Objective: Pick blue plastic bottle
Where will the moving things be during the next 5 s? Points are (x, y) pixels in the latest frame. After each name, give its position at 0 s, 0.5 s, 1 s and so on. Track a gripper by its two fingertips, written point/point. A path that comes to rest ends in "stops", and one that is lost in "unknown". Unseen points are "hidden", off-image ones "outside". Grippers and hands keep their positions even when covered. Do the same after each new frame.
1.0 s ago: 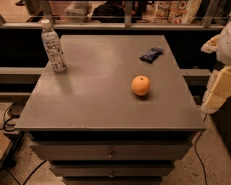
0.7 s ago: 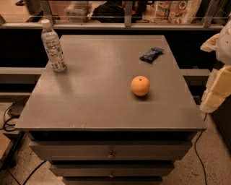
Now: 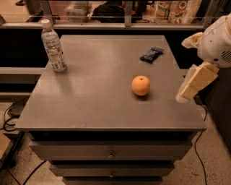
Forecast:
clear plastic water bottle: (53, 48) (53, 48) (53, 48) (53, 48) (53, 48) (53, 48) (53, 48) (53, 48) (53, 48) (52, 49) (49, 51)
robot gripper: (180, 99)/(183, 44) (152, 91)/(160, 46) (132, 86)/(140, 48) (121, 83)/(129, 47) (111, 78)/(121, 43) (90, 69)/(99, 36) (71, 67)/(79, 36) (61, 66)/(69, 36) (51, 65)/(59, 36) (44, 61)/(53, 39) (43, 55)/(48, 43)

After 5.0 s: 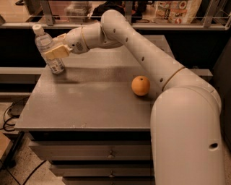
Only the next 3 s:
clear plastic water bottle: (49, 51) (61, 48) (74, 44) (85, 52) (96, 60) (102, 61) (102, 64)
robot gripper: (43, 55)/(48, 43) (56, 54)/(60, 40) (69, 50)/(73, 38) (82, 59)/(84, 46) (94, 68)/(96, 54) (99, 72)/(102, 55) (97, 81)/(102, 53)

